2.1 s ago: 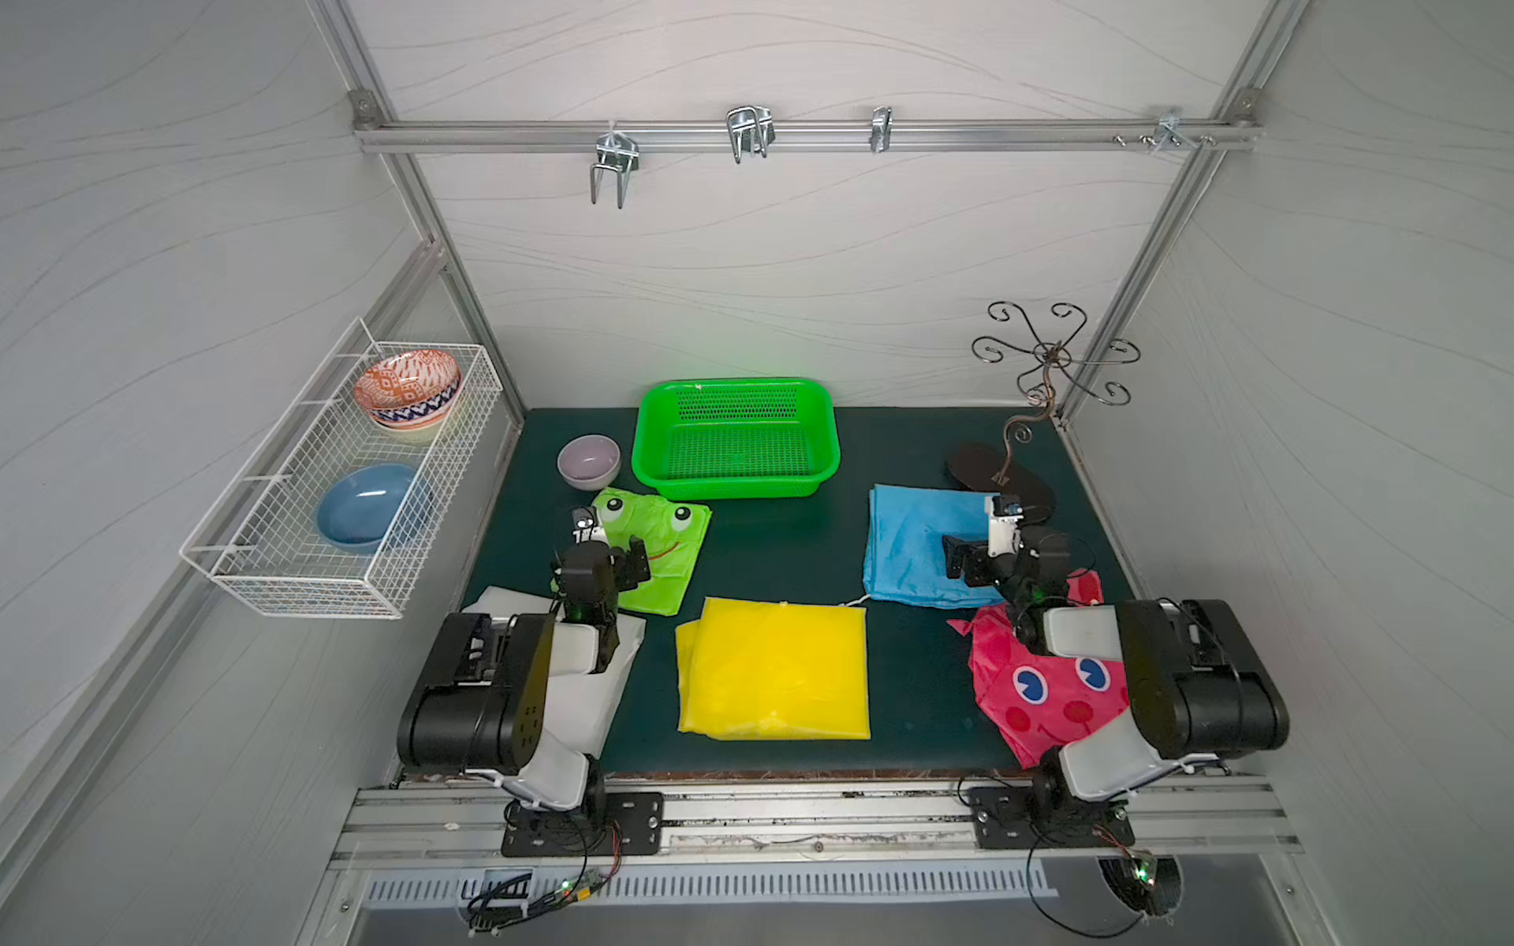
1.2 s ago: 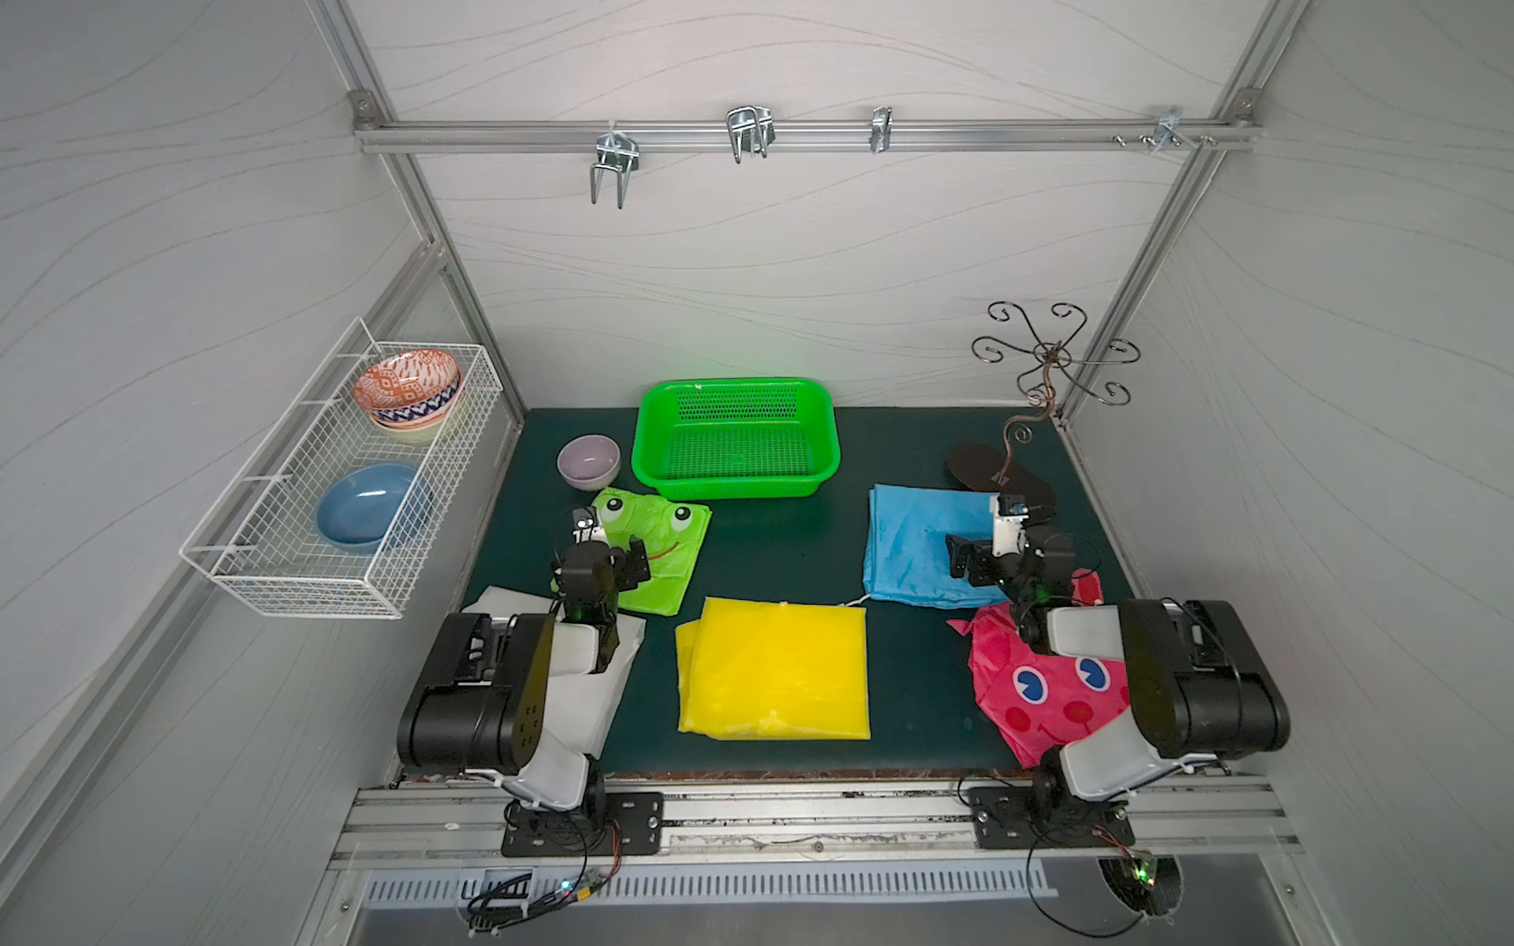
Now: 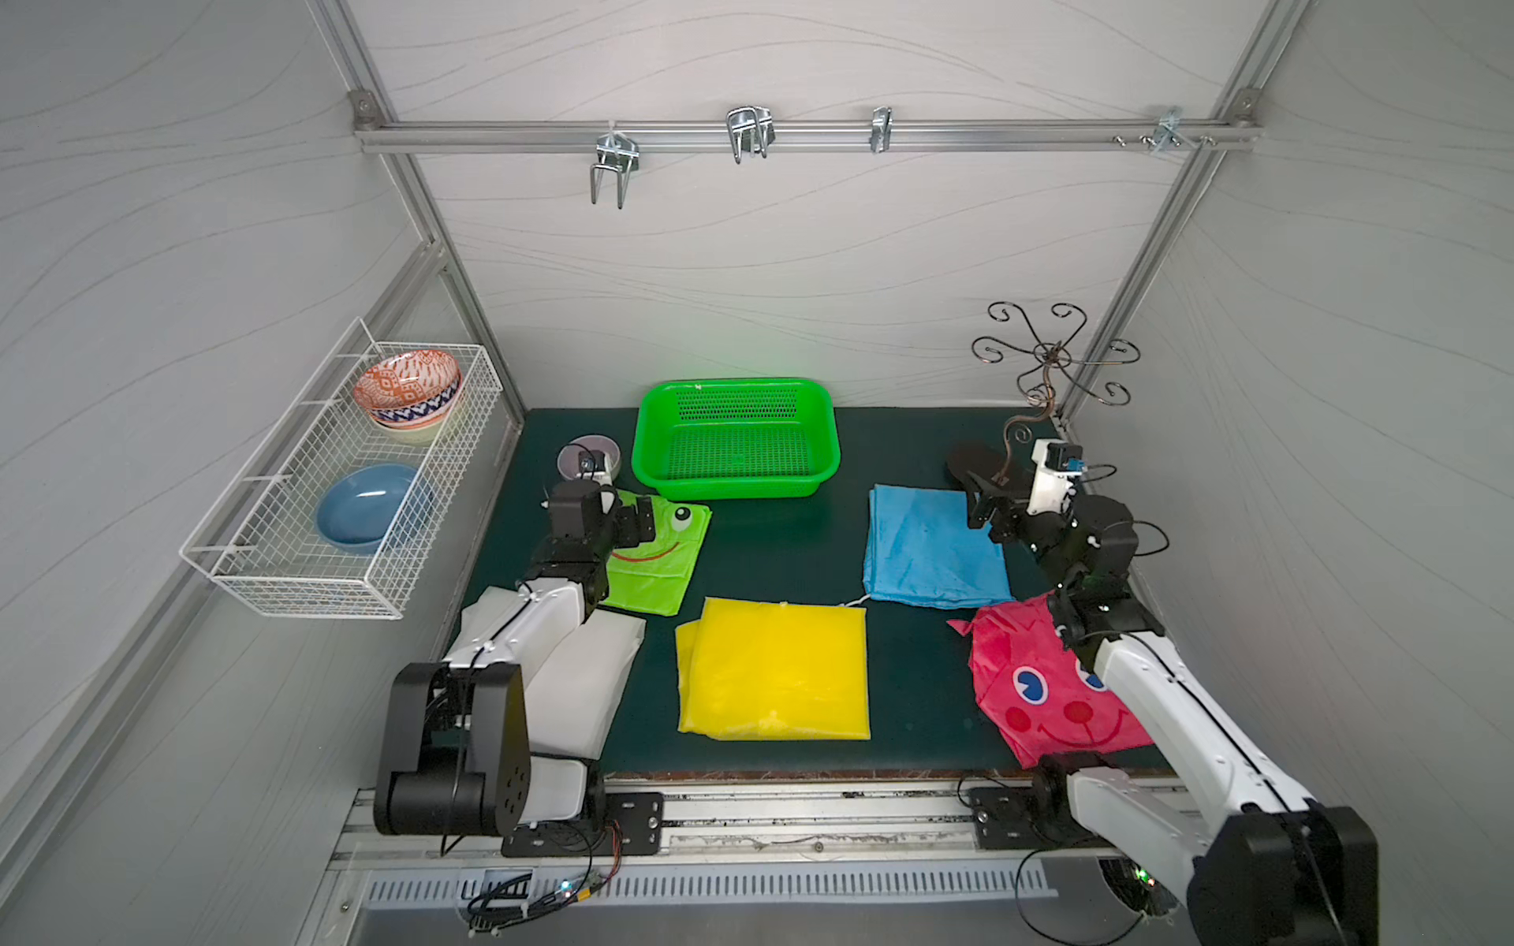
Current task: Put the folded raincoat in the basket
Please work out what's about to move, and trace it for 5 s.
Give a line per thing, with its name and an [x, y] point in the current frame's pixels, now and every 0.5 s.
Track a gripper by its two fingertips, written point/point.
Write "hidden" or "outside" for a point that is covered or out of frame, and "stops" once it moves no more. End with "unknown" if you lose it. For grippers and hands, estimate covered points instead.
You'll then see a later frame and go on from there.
green plastic basket: [736, 438] [736, 438] [736, 438] [736, 438] [736, 438] [736, 438] [746, 441] [785, 456] [790, 468] stops
robot's left gripper: [588, 504]/[645, 500] [605, 514]/[663, 520] [597, 567]/[655, 579] [648, 604]/[694, 620] [656, 595]/[702, 615] [616, 577]/[671, 593] [585, 573]/[644, 584] [583, 574]/[642, 586] [582, 574]/[641, 586] [651, 589]/[700, 611] [675, 630]/[717, 654]
robot's right gripper: [967, 475]/[1023, 473] [996, 474]/[1043, 508] [803, 554]/[852, 557] [811, 605]/[857, 604] [829, 520]/[879, 529] [817, 457]/[866, 465] [836, 469]/[886, 475] [874, 496]/[927, 502] [851, 526]/[906, 526] [845, 587]/[891, 576] [857, 666]/[883, 668]

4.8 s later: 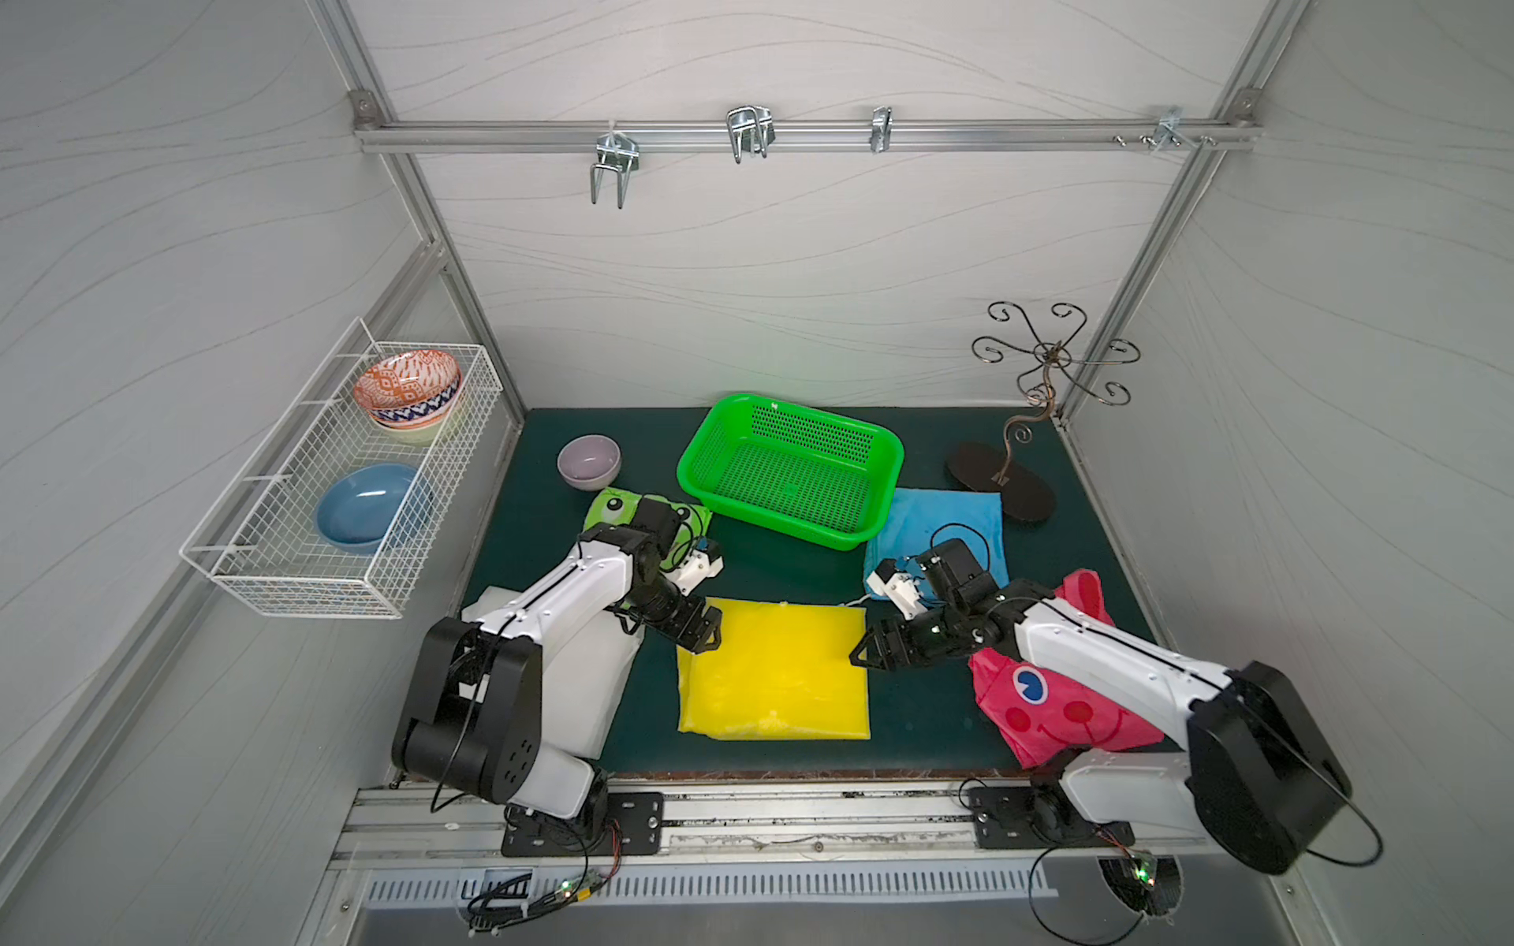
yellow folded raincoat: [776, 669] [776, 669] [778, 669] [783, 669] [788, 668] [791, 660] [792, 625] [779, 558] [771, 495] [774, 455] [786, 460]
robot's left gripper: [676, 624]/[718, 646] [660, 642]/[703, 666] [696, 650]/[717, 657] [718, 636]/[719, 637] [727, 636]/[728, 636] [727, 633]/[729, 634] [727, 599]/[728, 599] [709, 554]/[710, 555] [703, 466]/[704, 466] [719, 417]/[720, 417] [734, 432]/[735, 432]
robot's right gripper: [851, 661]/[879, 657] [856, 662]/[878, 666] [865, 654]/[889, 654] [867, 642]/[893, 642] [869, 642]/[885, 653] [870, 645]/[870, 645] [869, 596]/[869, 596] [865, 541]/[865, 541] [856, 473]/[856, 473] [853, 440]/[853, 440] [853, 441]/[853, 441]

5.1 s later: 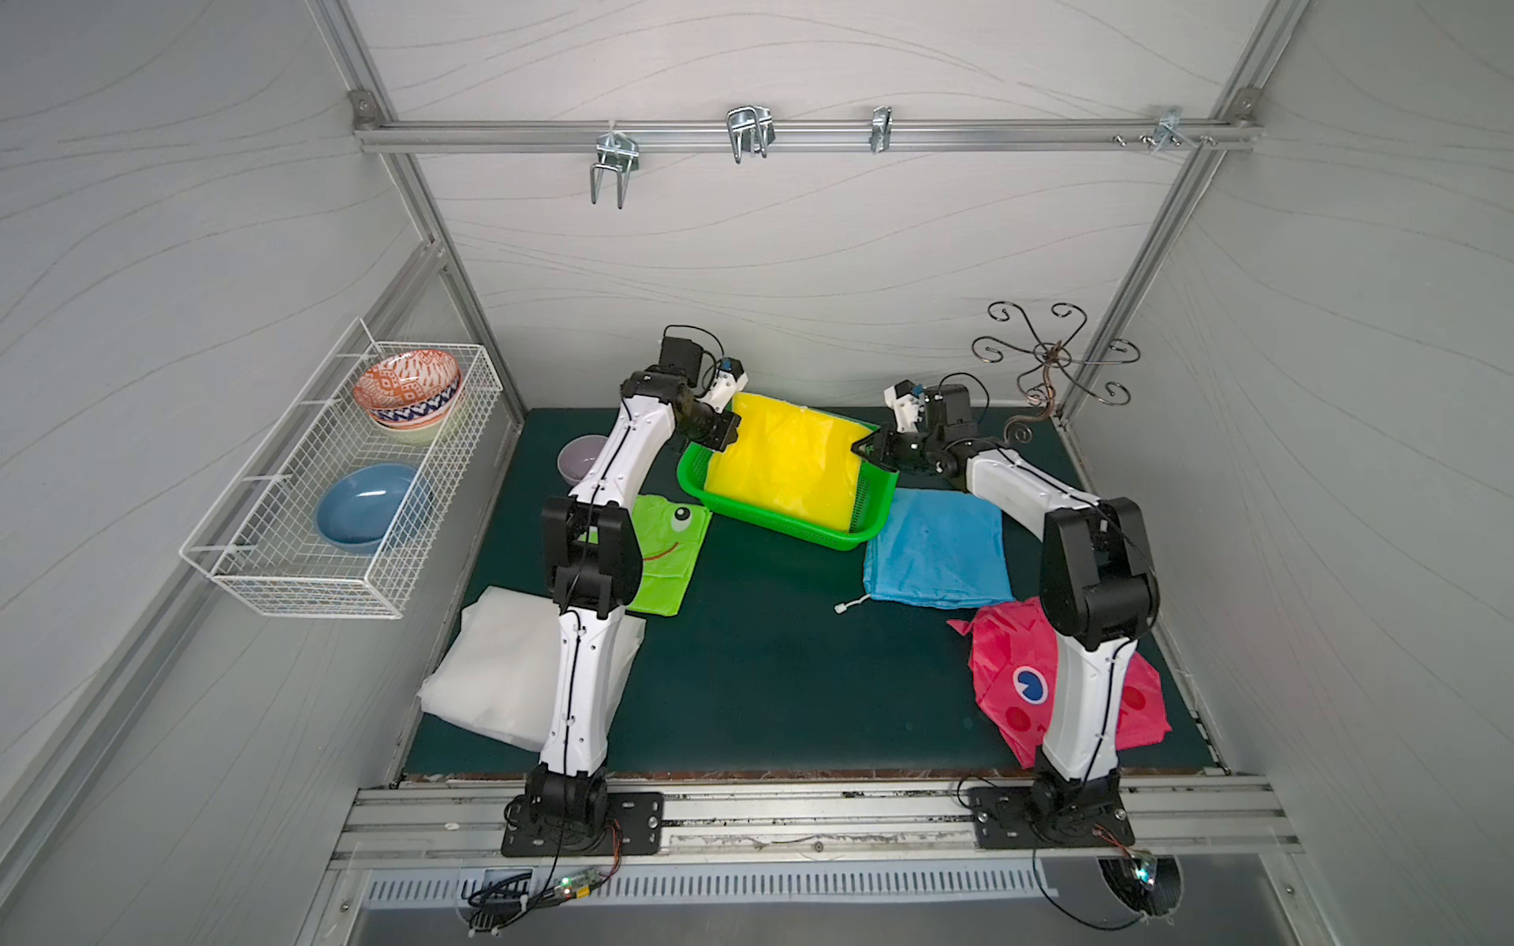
robot's left gripper: [734, 437]/[735, 437] [737, 454]/[738, 455] [736, 463]/[743, 466] [727, 430]/[752, 440] [706, 402]/[737, 414] [635, 463]/[694, 484] [544, 540]/[611, 545] [528, 586]/[594, 586] [508, 623]/[573, 621] [502, 640]/[567, 636] [502, 635]/[567, 631]
robot's right gripper: [853, 446]/[853, 446] [855, 465]/[855, 465] [851, 466]/[859, 469] [855, 460]/[871, 464] [865, 440]/[889, 442] [788, 528]/[837, 499] [692, 632]/[729, 584] [651, 684]/[667, 626] [622, 760]/[599, 692] [602, 736]/[577, 696] [608, 734]/[599, 723]

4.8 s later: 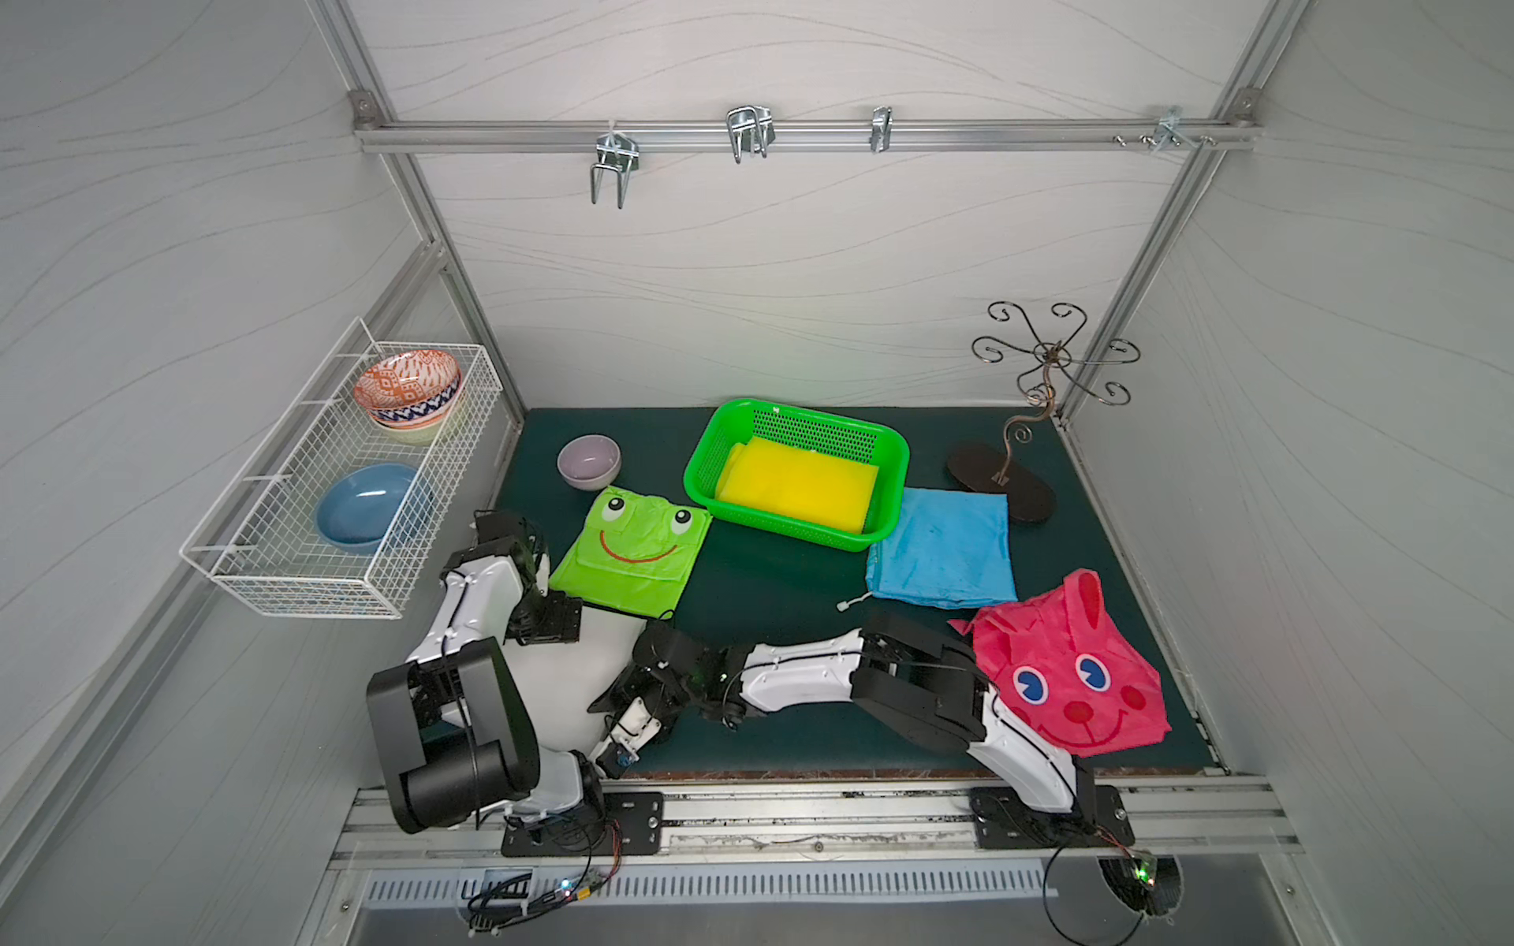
white folded raincoat: [539, 676] [550, 681] [564, 688] [583, 695] [585, 696] [588, 700] [591, 704] [594, 705] [619, 703] [690, 687] [751, 674]
robot's left gripper: [504, 641]/[568, 637] [503, 633]/[568, 631] [504, 629]/[568, 628] [515, 630]/[577, 629] [517, 646]/[578, 651] [522, 660]/[582, 668] [526, 674]/[586, 686] [527, 676]/[588, 685] [530, 634]/[590, 641] [556, 633]/[612, 634] [621, 637]/[668, 654]
robot's right gripper: [608, 735]/[589, 712] [612, 729]/[610, 727] [653, 719]/[652, 718] [740, 713]/[740, 713] [709, 710]/[697, 639] [696, 609]/[730, 594] [652, 690]/[688, 665] [670, 708]/[692, 698] [694, 702]/[694, 702] [778, 671]/[779, 671] [852, 671]/[853, 671]

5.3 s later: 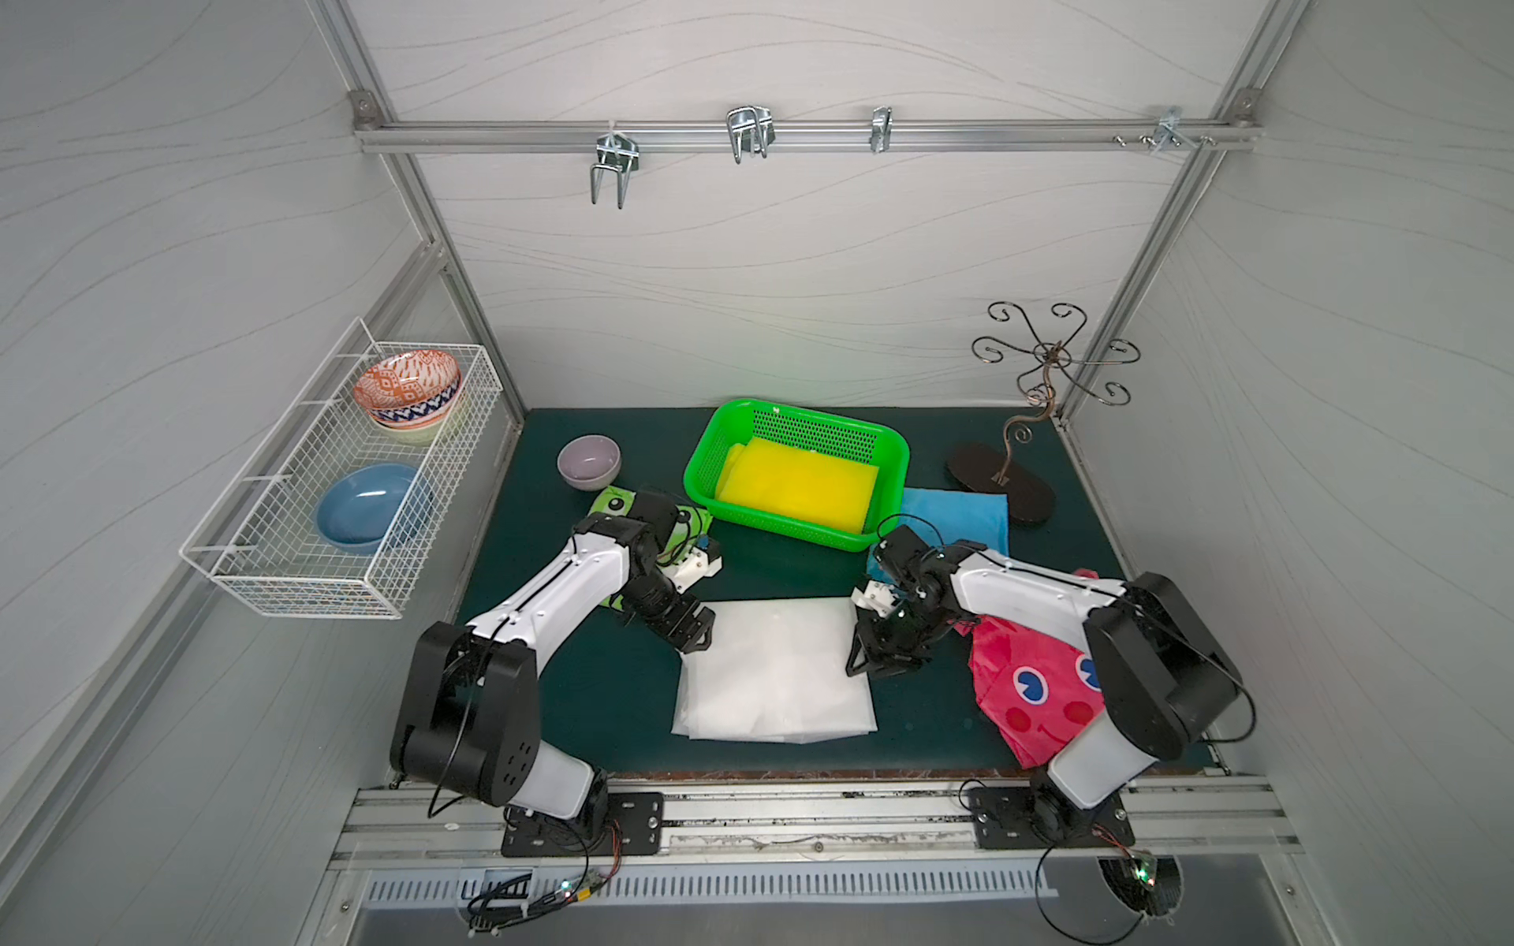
white folded raincoat: [774, 672] [773, 672] [773, 672] [772, 672] [771, 672] [771, 672] [771, 672] [774, 659] [778, 640] [785, 619] [796, 598]
robot's left gripper: [667, 617]/[707, 645] [725, 622]/[747, 668] [723, 627]/[738, 675] [723, 626]/[738, 675] [723, 627]/[738, 675] [722, 627]/[738, 675] [722, 627]/[739, 674] [721, 626]/[739, 674] [692, 602]/[722, 647] [691, 575]/[724, 603] [698, 572]/[725, 608]
robot's right gripper: [849, 672]/[870, 675] [855, 666]/[882, 689] [845, 664]/[865, 688] [838, 660]/[857, 680] [832, 624]/[856, 639] [818, 640]/[834, 652] [824, 666]/[836, 680] [824, 678]/[831, 684] [825, 673]/[826, 674] [828, 631]/[828, 629] [843, 615]/[844, 613]

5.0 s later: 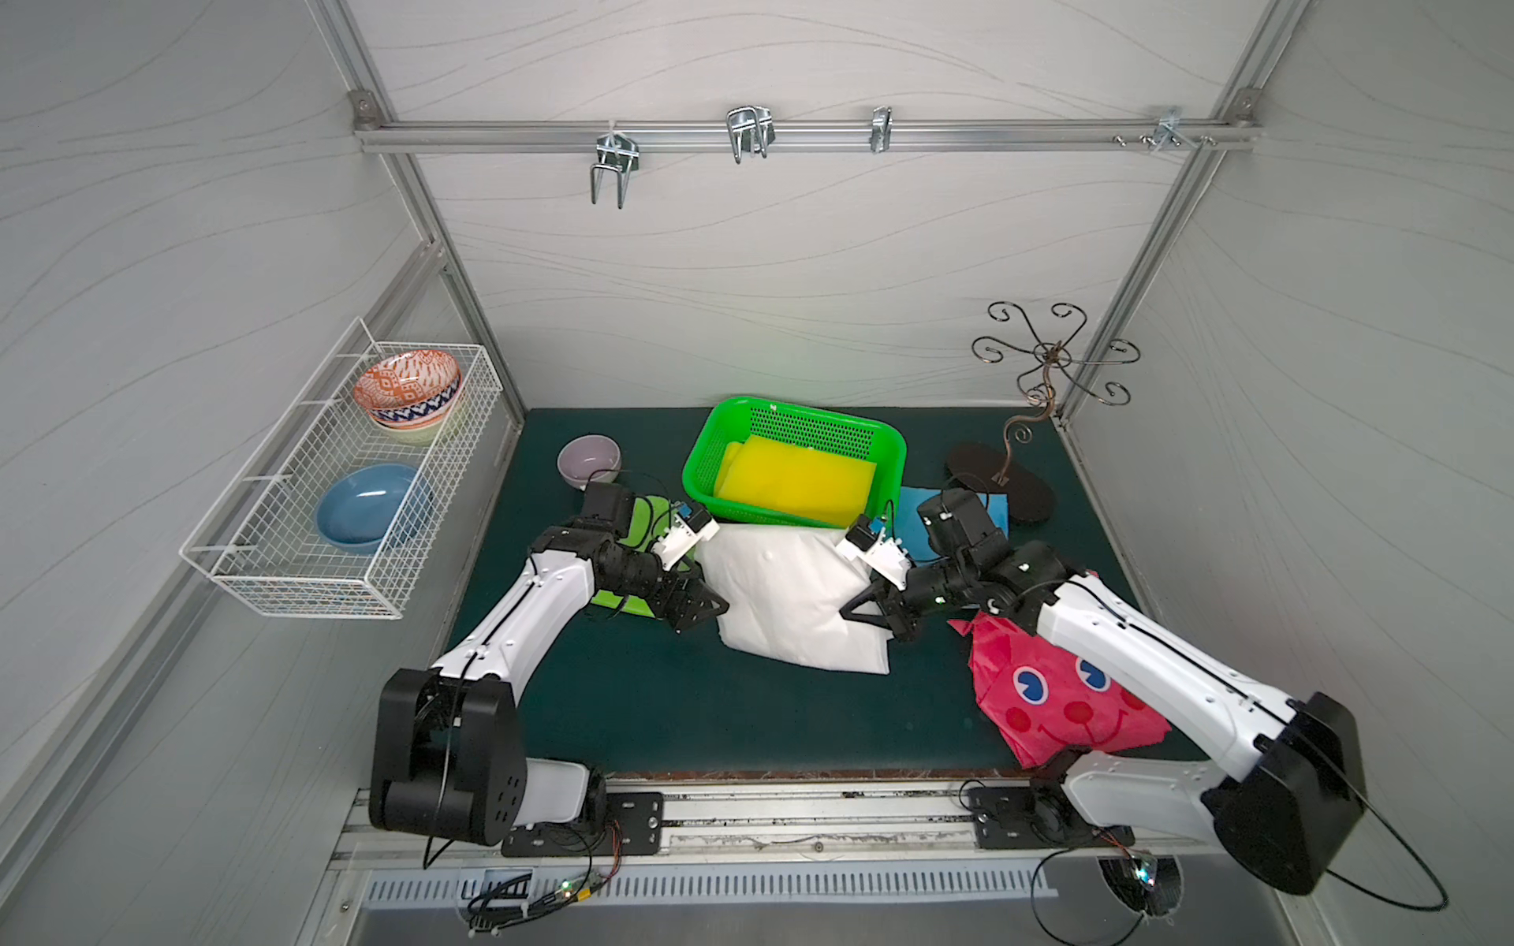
white folded raincoat: [795, 596] [802, 622] [800, 591] [799, 561] [797, 530] [793, 523] [791, 518] [795, 497] [793, 453] stops
robot's left gripper: [698, 572]/[726, 607] [698, 542]/[716, 593] [692, 527]/[715, 569] [683, 510]/[714, 542] [715, 546]/[736, 592] [728, 546]/[746, 603] [729, 515]/[747, 562] [737, 526]/[738, 529] [731, 453]/[732, 456] stops
robot's right gripper: [842, 614]/[842, 612] [854, 636]/[855, 633] [865, 580]/[866, 578] [837, 516]/[838, 515] [835, 529]/[836, 530] [829, 514]/[830, 516] [822, 511]/[823, 512] [825, 507]/[826, 509] [822, 447]/[823, 449] stops

